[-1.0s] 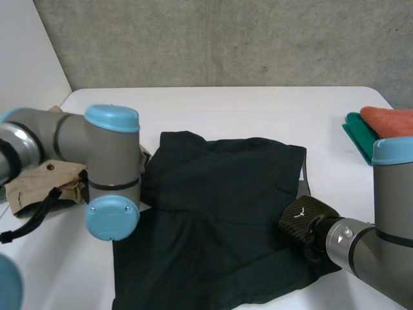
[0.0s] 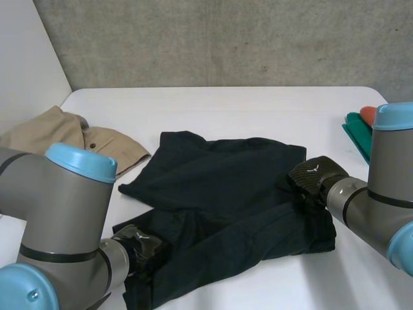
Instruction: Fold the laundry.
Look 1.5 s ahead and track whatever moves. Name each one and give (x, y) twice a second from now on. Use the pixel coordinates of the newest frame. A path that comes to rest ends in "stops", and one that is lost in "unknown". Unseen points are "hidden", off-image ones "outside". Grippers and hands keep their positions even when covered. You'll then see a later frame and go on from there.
black shorts: (221, 209) (219, 197) (220, 201) (221, 203)
robot's left hand: (134, 278) (130, 142) (147, 248) (166, 271)
robot's right hand: (322, 201) (313, 154) (314, 171) (325, 171)

